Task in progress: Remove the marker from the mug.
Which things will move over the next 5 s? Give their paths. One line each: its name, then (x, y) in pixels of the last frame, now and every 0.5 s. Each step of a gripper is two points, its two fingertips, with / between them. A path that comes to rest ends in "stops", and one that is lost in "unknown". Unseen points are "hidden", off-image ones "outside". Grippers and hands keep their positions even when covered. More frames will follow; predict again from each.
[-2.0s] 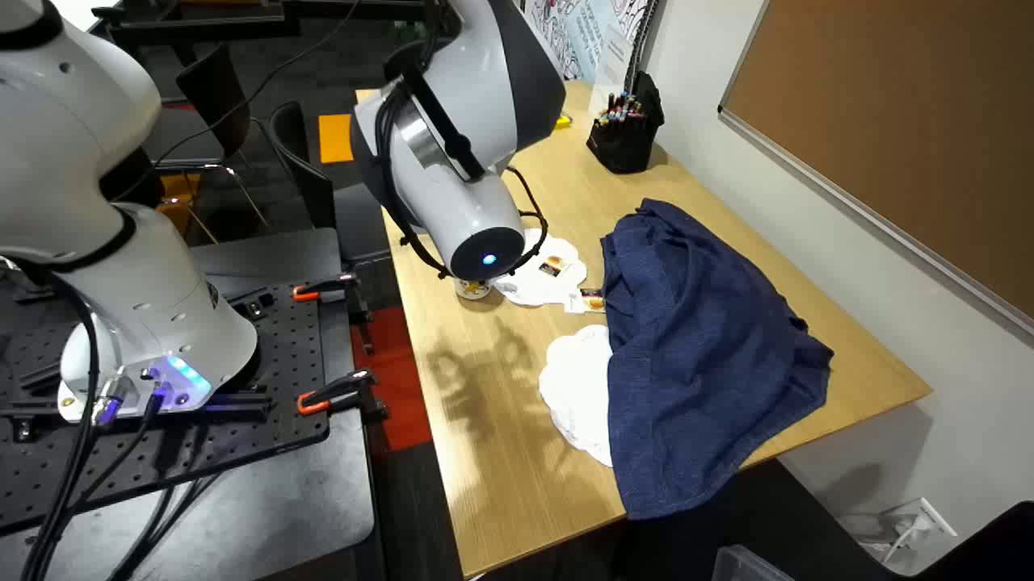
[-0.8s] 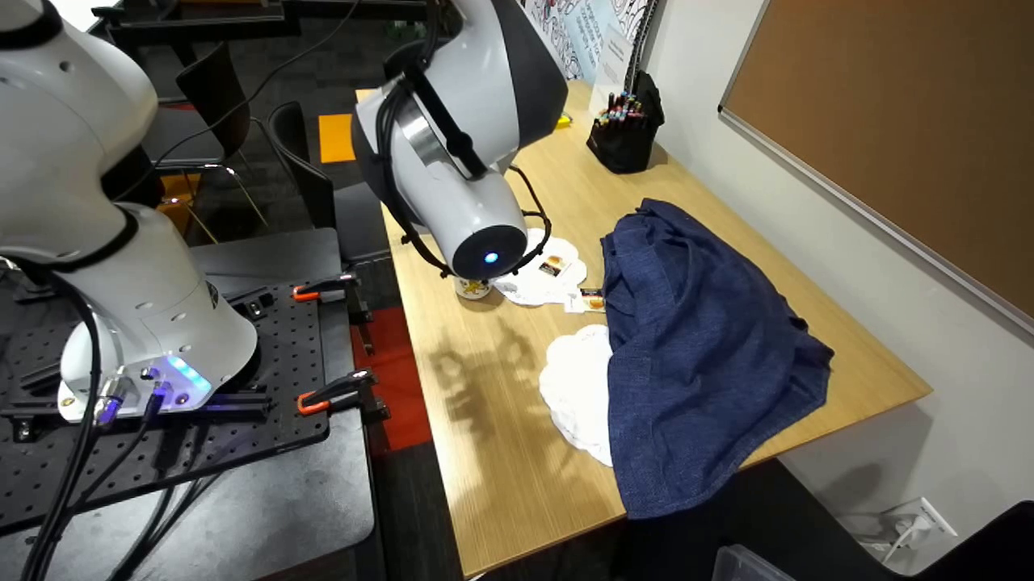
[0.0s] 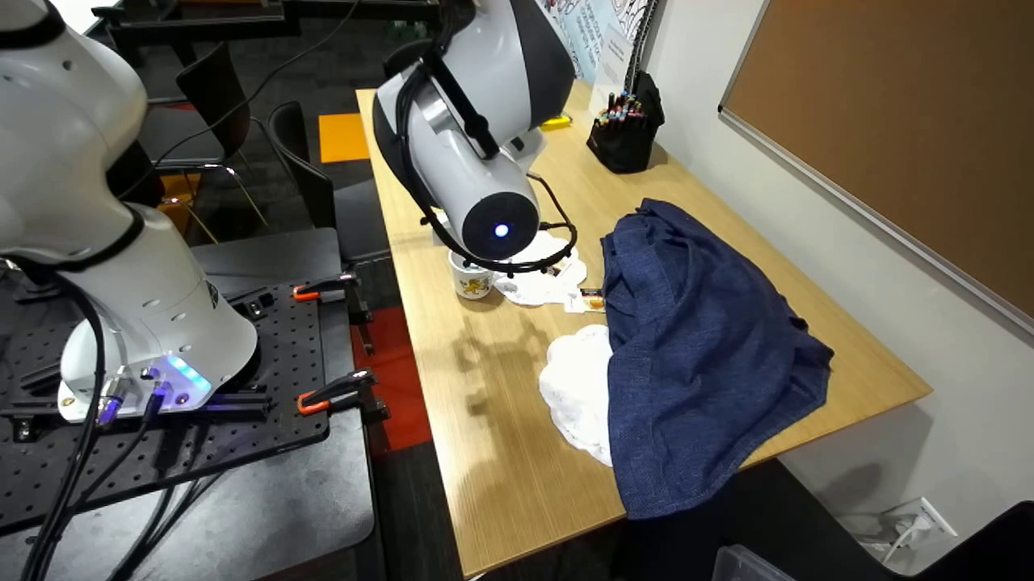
gripper: (490, 142)/(435, 143) (488, 165)/(434, 164) (487, 188)/(437, 183) (499, 211)/(451, 205) (497, 227)/(454, 222) (487, 235)/(463, 231) (489, 237)/(465, 233) (488, 241)/(464, 236) (490, 238)/(465, 233) (482, 234)/(471, 232) (486, 232)/(476, 230)

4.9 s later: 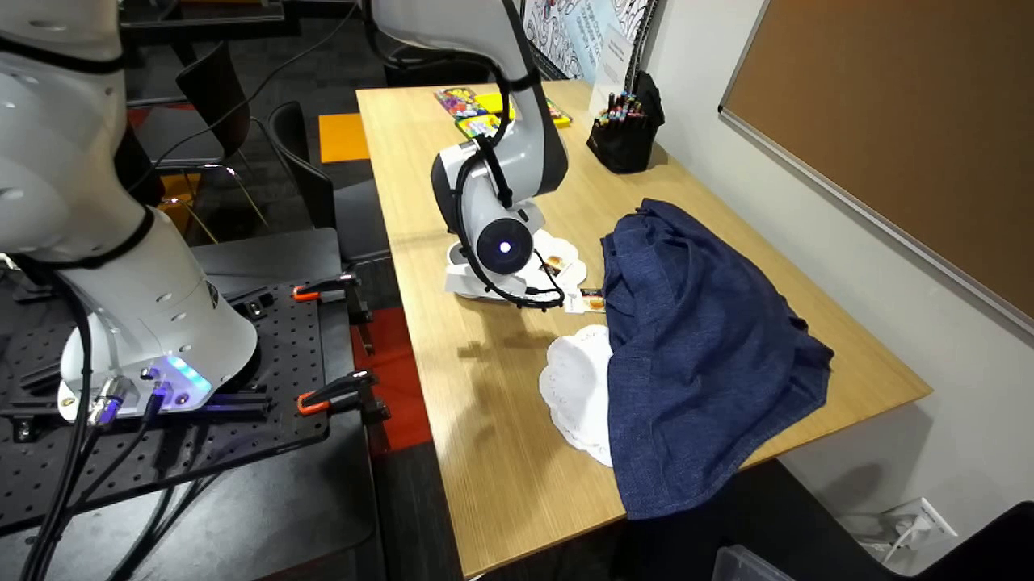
green and white marker: hidden hidden hidden hidden (499, 213) (502, 228) (511, 246) (515, 255) (516, 268) (517, 285) (518, 302)
gripper: (485, 233)/(475, 231) (499, 207)/(488, 206) (485, 170)/(473, 170) (496, 173)/(484, 172) (514, 188)/(502, 186) (521, 202)/(509, 198) (537, 229)/(526, 222) (539, 239)/(530, 232) (555, 260)/(547, 251) (562, 293)/(557, 283) (556, 305)/(551, 295)

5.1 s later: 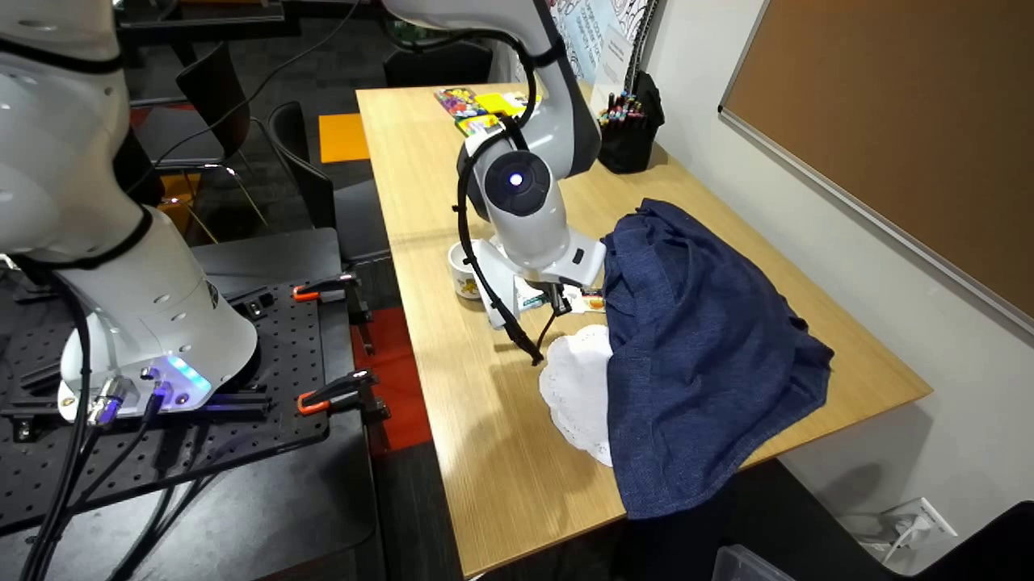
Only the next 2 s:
green and white marker: (519, 307) (519, 319) (516, 312) (519, 320) (523, 329)
gripper: (555, 305)/(551, 295) (561, 313)/(551, 289) (572, 315)/(554, 276) (570, 284)/(550, 244) (562, 251)/(540, 209)

